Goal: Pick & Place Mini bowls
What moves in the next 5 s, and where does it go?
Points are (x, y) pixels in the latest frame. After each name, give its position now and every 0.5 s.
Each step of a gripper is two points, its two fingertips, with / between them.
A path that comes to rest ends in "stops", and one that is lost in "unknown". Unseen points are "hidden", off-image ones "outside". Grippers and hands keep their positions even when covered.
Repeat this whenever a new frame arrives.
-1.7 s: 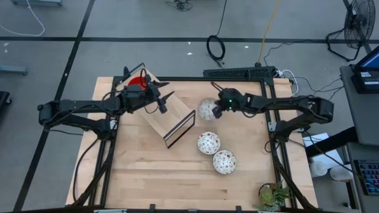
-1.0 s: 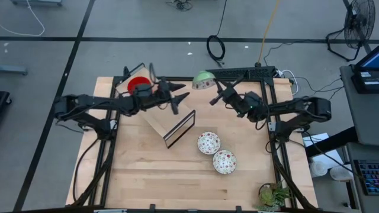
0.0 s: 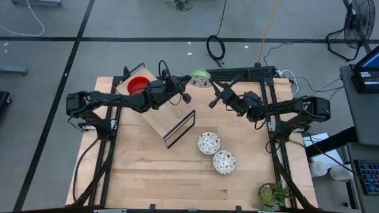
green floral mini bowl: (200, 78) (176, 79) (164, 91) (161, 106) stops
robot's left gripper: (190, 75)/(191, 76) (171, 70)/(171, 71) (159, 87)/(160, 87) (155, 98)/(155, 98) (156, 102)/(156, 102) (155, 101)/(156, 103) (154, 100)/(156, 102) (157, 87)/(159, 90) (180, 74)/(181, 78) (191, 95)/(190, 99) (191, 90)/(191, 94)
robot's right gripper: (209, 80)/(209, 80) (205, 89)/(208, 85) (208, 86)/(211, 83) (210, 84)/(212, 81) (210, 84)/(213, 81) (210, 84)/(213, 81) (210, 84)/(213, 81) (210, 85)/(212, 82) (213, 113)/(214, 108) (229, 144)/(230, 141) (231, 155)/(232, 152)

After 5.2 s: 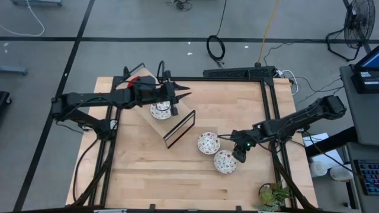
green floral mini bowl: (225, 162) (226, 161) (227, 162) (229, 159) (230, 148) (223, 108) (224, 94) (225, 83) (225, 80) (221, 83) (218, 84)
robot's left gripper: (190, 88)/(191, 92) (190, 88)/(191, 92) (190, 89)/(191, 93) (190, 89)/(191, 93) (190, 89)/(191, 93) (190, 89)/(191, 93) (195, 86)/(196, 90) (196, 78)/(200, 85) (204, 78)/(209, 92) (208, 81)/(213, 94) (206, 78)/(211, 90)
robot's right gripper: (232, 155)/(234, 152) (232, 157)/(233, 154) (233, 156)/(234, 154) (232, 149)/(232, 149) (234, 140)/(234, 140) (232, 104)/(232, 104) (240, 86)/(240, 86) (235, 80)/(235, 80) (236, 77)/(236, 77) (232, 79)/(232, 79) (227, 81)/(227, 81)

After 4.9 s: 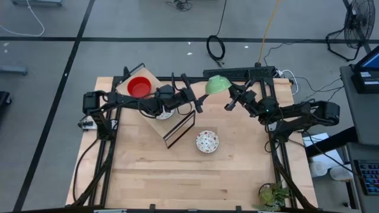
green floral mini bowl: (218, 85) (218, 83) (217, 79) (204, 78) (191, 77) (170, 91) (160, 101) (160, 105) stops
robot's left gripper: (206, 79)/(212, 91) (207, 80)/(211, 90) (206, 80)/(209, 85) (203, 77)/(204, 77) (188, 70)/(189, 70) (160, 75)/(160, 75) (154, 93)/(154, 94) (155, 98)/(155, 98) (155, 97)/(156, 99) (157, 93)/(158, 95) (159, 101)/(160, 104)
robot's right gripper: (226, 81)/(226, 81) (227, 80)/(227, 80) (226, 82)/(226, 82) (219, 91)/(219, 91) (216, 95)/(218, 91) (218, 90)/(221, 84) stops

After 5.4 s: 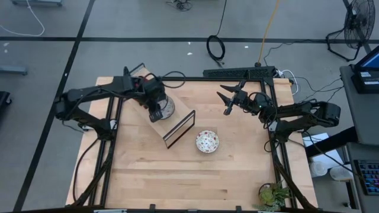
robot's left gripper: (159, 107)/(160, 109) (161, 107)/(162, 109) (171, 105)/(172, 107) (173, 103)/(173, 106) (173, 104)/(173, 107) (174, 106)/(174, 108) (172, 104)/(172, 107) (156, 109)/(157, 112) (156, 114)/(157, 117) (155, 117)/(156, 119) (169, 103)/(170, 106)

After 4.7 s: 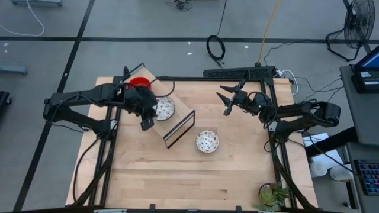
green floral mini bowl: (207, 141) (207, 141) (207, 141) (207, 141) (207, 141) (207, 141) (207, 141) (207, 141) (207, 141) (208, 142) (216, 142)
robot's left gripper: (156, 113)/(157, 116) (175, 105)/(175, 108) (175, 102)/(175, 105) (175, 100)/(176, 103) (161, 91)/(162, 94) (149, 105)/(149, 109) (158, 118)/(157, 121) (158, 125)/(158, 129) (159, 125)/(158, 129) (164, 131)/(164, 135) (170, 135)/(169, 138)
robot's right gripper: (216, 92)/(219, 87) (216, 92)/(219, 87) (216, 92)/(219, 87) (216, 92)/(219, 87) (215, 96)/(217, 90) (204, 121)/(205, 115) (221, 130)/(225, 125) (218, 138)/(222, 135) (215, 140)/(218, 138) (215, 142)/(219, 139) (220, 140)/(224, 137)

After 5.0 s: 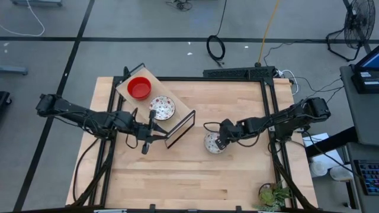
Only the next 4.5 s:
green floral mini bowl: (216, 142) (214, 143) (214, 143) (215, 143) (216, 143) (217, 148) (210, 137) (202, 117) (197, 109) (196, 108)
robot's left gripper: (170, 135)/(169, 138) (170, 134)/(170, 137) (170, 133)/(170, 137) (170, 133)/(170, 137) (170, 133)/(170, 137) (170, 133)/(170, 137) (170, 133)/(170, 137) (172, 116)/(172, 121) (181, 110)/(184, 123) (185, 102)/(189, 114)
robot's right gripper: (220, 140)/(224, 137) (220, 140)/(224, 137) (222, 139)/(226, 137) (223, 142)/(225, 140) (224, 142)/(225, 141) (224, 141)/(224, 141) (214, 136)/(214, 136) (214, 109)/(214, 109) (209, 108)/(209, 108) (208, 108)/(208, 108)

